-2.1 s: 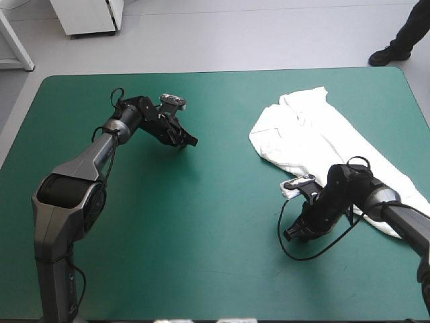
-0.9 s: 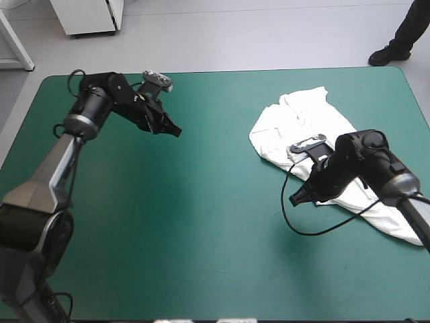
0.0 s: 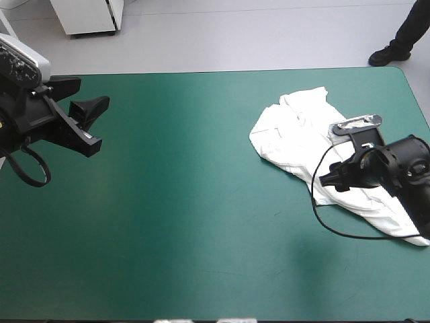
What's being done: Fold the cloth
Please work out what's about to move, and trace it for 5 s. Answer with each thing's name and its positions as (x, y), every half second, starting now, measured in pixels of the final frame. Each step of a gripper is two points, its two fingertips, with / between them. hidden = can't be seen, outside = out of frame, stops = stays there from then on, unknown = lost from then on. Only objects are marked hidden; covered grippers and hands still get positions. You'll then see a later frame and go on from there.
white T-shirt: (333, 155) (333, 155) (333, 155) (320, 153) (250, 184) (215, 203) stops
left gripper: (109, 98)/(81, 79) (112, 99)/(81, 78) (111, 99)/(79, 78) (107, 101)/(74, 80) (83, 104)/(46, 84) (70, 103)/(30, 84) (68, 102)/(30, 86) (84, 124)/(68, 107) (125, 165)/(139, 146) (148, 185)/(159, 169) (154, 189)/(160, 179)
right gripper: (341, 190)/(333, 167) (336, 145)/(334, 125) (335, 150)/(334, 137) (318, 156)/(316, 150) (234, 194)/(232, 191) (200, 211)/(193, 202) (221, 192)/(208, 175) (269, 172)/(255, 149) (324, 195)/(311, 168) (342, 224)/(329, 197) (336, 221)/(324, 195)

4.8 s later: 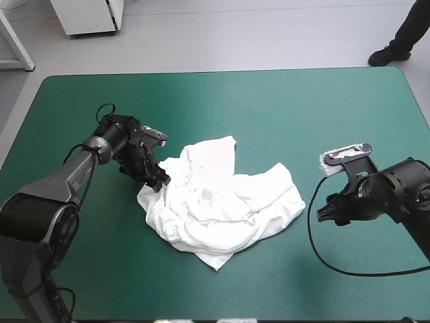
white T-shirt: (216, 204) (216, 204) (216, 204) (214, 202) (215, 195) (215, 169) (218, 144) (247, 177) (229, 176) (236, 176) (236, 180)
left gripper: (156, 191)/(164, 176) (151, 186)/(155, 183) (151, 186)/(155, 183) (152, 185)/(155, 182) (144, 171)/(146, 168) (122, 137)/(123, 132) outside (83, 63)/(80, 55) (142, 65)/(141, 59) (167, 90)/(170, 84) (177, 108)/(186, 92)
right gripper: (341, 225)/(329, 198) (328, 214)/(316, 190) (299, 208)/(291, 189) (295, 198)/(291, 187) (296, 175)/(294, 171) (337, 109)/(336, 103) (420, 28)/(420, 18) (371, 30)/(373, 20) (302, 75)/(301, 70) (304, 94)/(303, 88) (297, 109)/(294, 92)

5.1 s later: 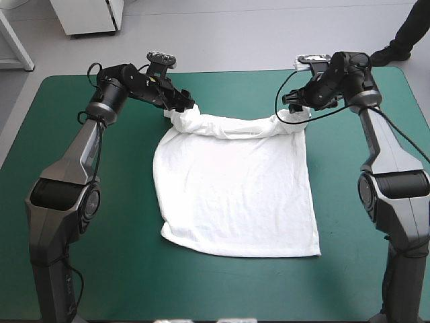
white T-shirt: (236, 180) (236, 180) (236, 180) (236, 180) (236, 180) (237, 179) (237, 178) (237, 173) (233, 157) (224, 133) (215, 121)
left gripper: (179, 112)/(189, 94) (147, 112)/(159, 89) (131, 201)/(145, 175) (151, 219)/(164, 198) (167, 231)/(178, 216) (170, 221)/(174, 218) (173, 219)/(176, 217) (171, 215)/(174, 212) (152, 182)/(154, 178) (107, 101)/(104, 95) (66, 37)/(59, 29)
right gripper: (295, 112)/(292, 93) (324, 88)/(320, 64) (313, 145)/(303, 119) (321, 171)/(310, 145) (323, 204)/(312, 180) (307, 251)/(296, 231) (300, 252)/(293, 237) (305, 240)/(302, 236) (327, 191)/(325, 186) (373, 90)/(374, 82) (403, 18)/(407, 8)

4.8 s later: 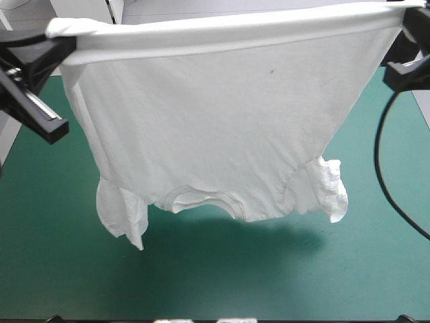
white T-shirt: (218, 117) (209, 130) (215, 122) (230, 87) (222, 58) (225, 89) (230, 120) (230, 170) (225, 180) (223, 182) (221, 183)
left gripper: (75, 44)/(69, 36) (44, 20)/(38, 14) (75, 6)/(72, 1) (154, 15)/(154, 10) (155, 35)/(155, 31) (153, 85)/(154, 80) (155, 150)/(158, 146) (149, 244)/(153, 240) (141, 257)/(147, 251) (129, 247)/(140, 229) (126, 220)/(140, 194)
right gripper: (404, 20)/(408, 10) (401, 13)/(404, 4) (399, 8)/(402, 1) outside (318, 32)/(318, 27) (319, 108)/(318, 103) (324, 182)/(322, 177) (335, 255)/(333, 250) (333, 266)/(325, 246) (333, 247)/(325, 224) (327, 214)/(321, 189)

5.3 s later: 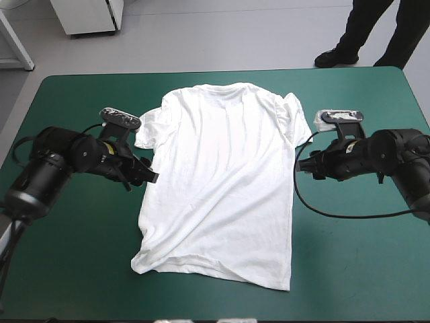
white T-shirt: (221, 183) (221, 183) (221, 183) (221, 183) (221, 183) (221, 183) (221, 183) (223, 172) (225, 159) (223, 123) (226, 82)
left gripper: (136, 185)/(149, 161) (146, 165)/(157, 146) (151, 163)/(159, 152) (157, 166)/(161, 162) (158, 166)/(161, 162) (158, 166)/(161, 162) (160, 166)/(164, 162) (146, 138)/(149, 134) (131, 107)/(133, 102) (134, 66)/(133, 60) (141, 19)/(139, 14)
right gripper: (318, 179)/(314, 153) (314, 161)/(309, 136) (311, 160)/(306, 136) (308, 161)/(302, 139) (291, 167)/(289, 147) (286, 164)/(284, 146) (284, 164)/(282, 158) (299, 139)/(297, 135) (315, 110)/(314, 106) (318, 71)/(318, 66) (322, 33)/(322, 28)

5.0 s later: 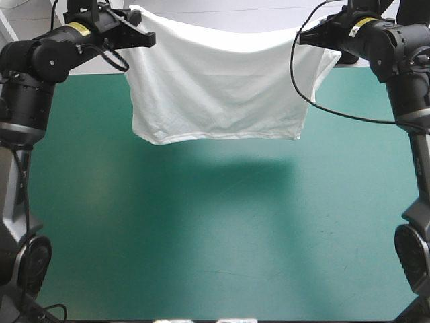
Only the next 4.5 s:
white T-shirt: (225, 82) (232, 77) (233, 119) (233, 150) (234, 177) (234, 191) stops
left gripper: (140, 18)/(138, 12) (151, 37)/(151, 32) (153, 108)/(154, 104) (153, 167)/(155, 163) (152, 221)/(155, 217) (151, 242)/(158, 232) (125, 215)/(138, 194) (135, 195)/(147, 175) (142, 188)/(151, 175) (146, 190)/(150, 186)
right gripper: (322, 32)/(322, 27) (321, 44)/(321, 40) (318, 113)/(317, 109) (318, 168)/(316, 164) (319, 218)/(317, 213) (320, 236)/(316, 224) (331, 207)/(322, 184) (332, 192)/(322, 167) (332, 187)/(323, 161) (333, 187)/(323, 161)

